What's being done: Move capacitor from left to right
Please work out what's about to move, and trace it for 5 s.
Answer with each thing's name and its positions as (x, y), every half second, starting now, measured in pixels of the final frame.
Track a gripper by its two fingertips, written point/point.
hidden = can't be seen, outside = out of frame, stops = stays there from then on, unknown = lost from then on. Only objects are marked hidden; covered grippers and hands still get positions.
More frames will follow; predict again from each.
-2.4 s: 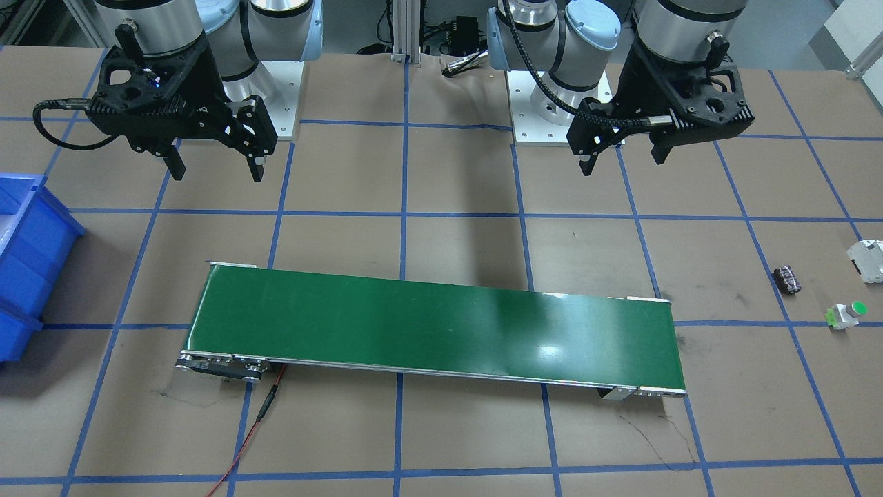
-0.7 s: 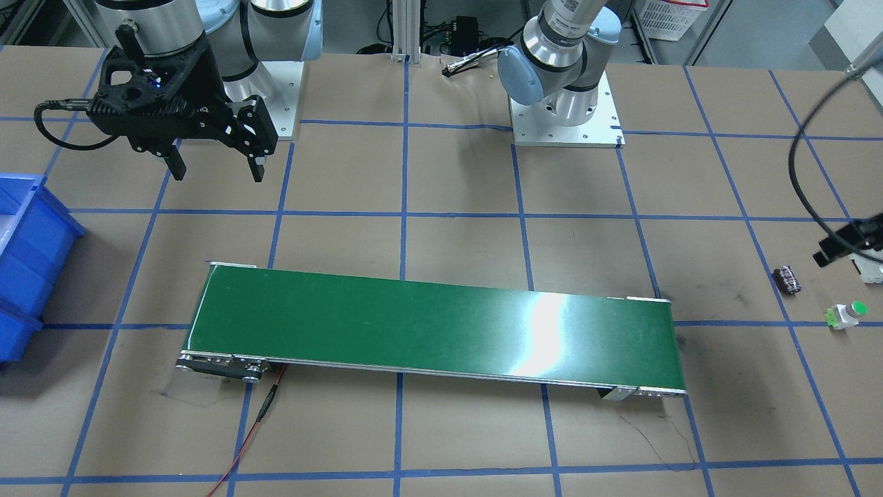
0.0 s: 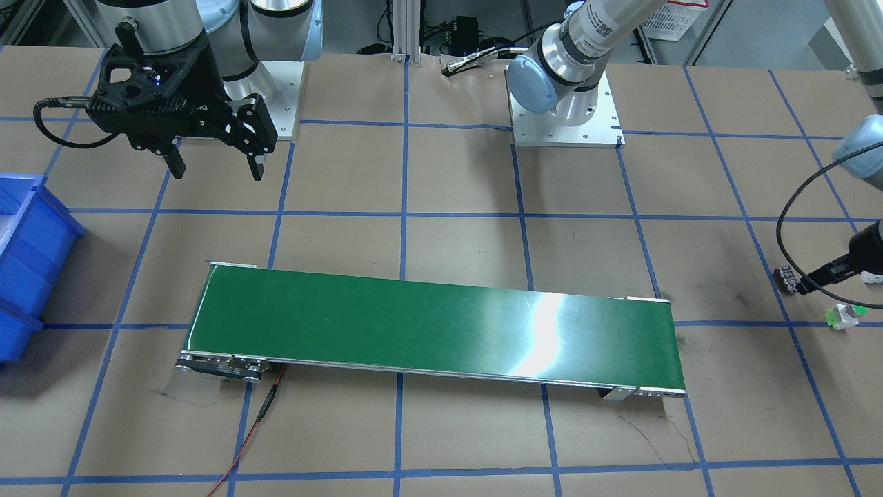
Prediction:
black cylindrical capacitor: (786, 280) (786, 280) (786, 280) (787, 276) (787, 270) (788, 265) (760, 270) (726, 278) (691, 285) (654, 292) (648, 303)
robot's left gripper: (842, 273)/(803, 289) (816, 269)/(780, 284) (808, 272)/(772, 285) (799, 276)/(768, 286) (793, 278)/(777, 283) (790, 268)/(776, 271) (802, 257)/(787, 260) (767, 272)/(750, 275) (699, 290)/(680, 290) (675, 304)/(654, 302) (666, 328)/(646, 325)
robot's right gripper: (259, 179)/(187, 178) (258, 178)/(186, 177) (258, 178)/(186, 177) (258, 178)/(186, 177) (258, 178)/(186, 177) (258, 178)/(186, 177) (258, 178)/(186, 176) (257, 178)/(184, 177) (255, 181)/(182, 179) (254, 190)/(182, 187) (269, 205)/(200, 204)

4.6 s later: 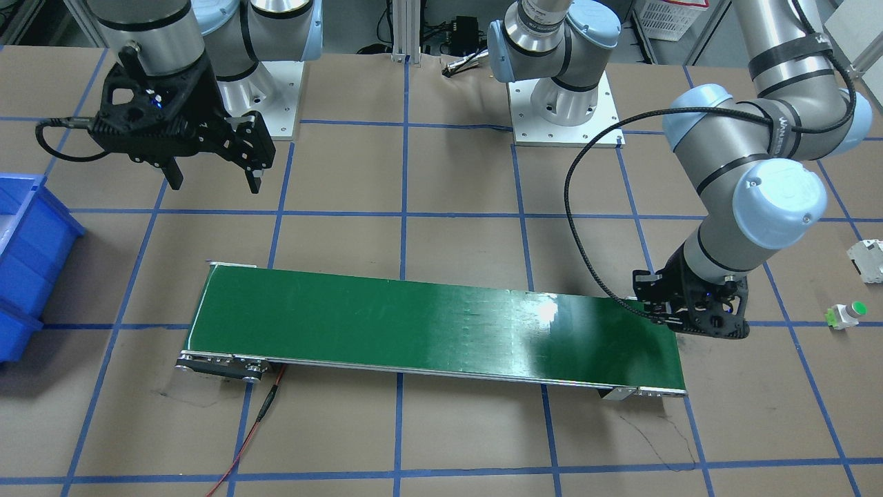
black cylindrical capacitor: (648, 293) (647, 304) (646, 316) (645, 325) (641, 327) (637, 329) (633, 331) (618, 332) (590, 330) (547, 326) (524, 324)
robot's left gripper: (669, 307)/(649, 305) (666, 330)/(645, 328) (664, 333)/(644, 331) (659, 335)/(639, 333) (655, 333)/(635, 332) (648, 333)/(629, 331) (646, 332)/(625, 330) (657, 327)/(621, 326) (639, 282)/(588, 285) (642, 231)/(580, 238) (644, 180)/(577, 187)
robot's right gripper: (256, 192)/(185, 189) (269, 208)/(201, 206) (272, 238)/(206, 237) (247, 264)/(184, 269) (247, 291)/(189, 302) (254, 314)/(201, 326) (254, 327)/(204, 331) (255, 327)/(204, 331) (257, 326)/(207, 329) (264, 317)/(216, 320) (267, 308)/(219, 311)

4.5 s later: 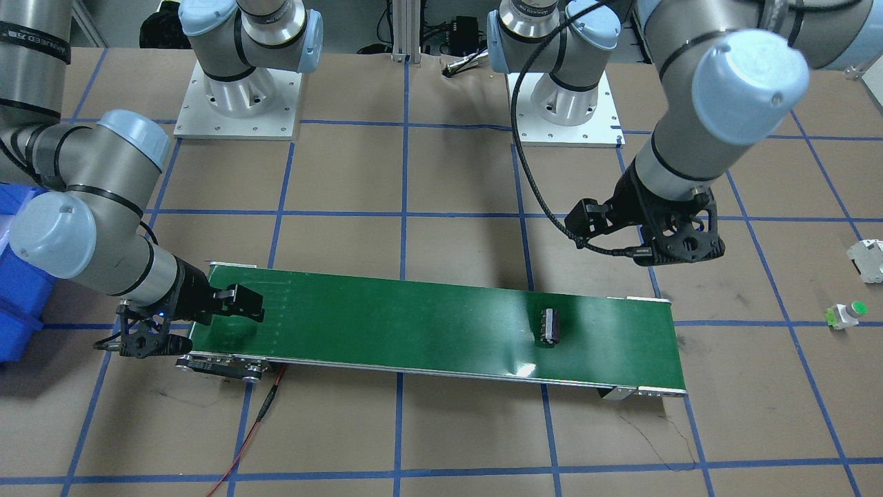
black cylindrical capacitor: (549, 326) (526, 324) (502, 322) (479, 321) (455, 318) (431, 316) (408, 314) (386, 312) (367, 311) (348, 309) (331, 308)
robot's left gripper: (641, 236)/(580, 242) (643, 184)/(577, 191) (649, 158)/(580, 165) stops

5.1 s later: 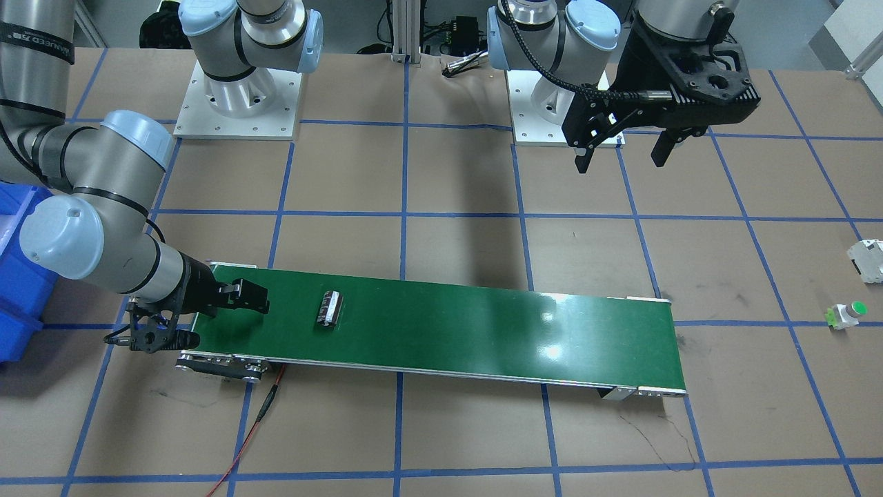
black cylindrical capacitor: (328, 308) (308, 306) (288, 305) (272, 304) (260, 304) (247, 302) (232, 295) (175, 286) (118, 278) (80, 272) hidden
robot's right gripper: (269, 309)/(222, 312) (269, 309)/(222, 312) (269, 309)/(222, 312) (268, 309)/(222, 312) (269, 309)/(222, 312) (267, 309)/(219, 312) (258, 311)/(229, 313) (238, 309)/(219, 310) (199, 313)/(177, 315) (44, 287)/(16, 294) outside

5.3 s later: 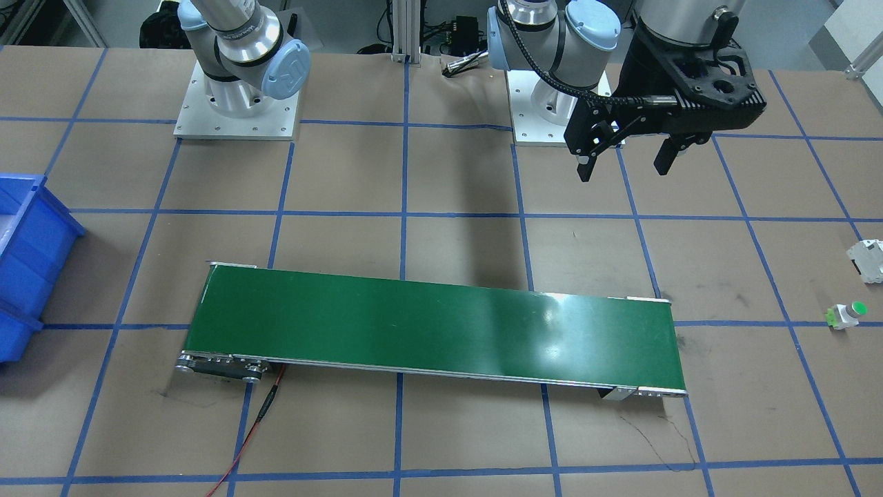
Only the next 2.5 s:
robot's right gripper: outside outside (24, 195)/outside (126, 144)/(45, 162) (264, 117)/(189, 124) (289, 119)/(215, 126)

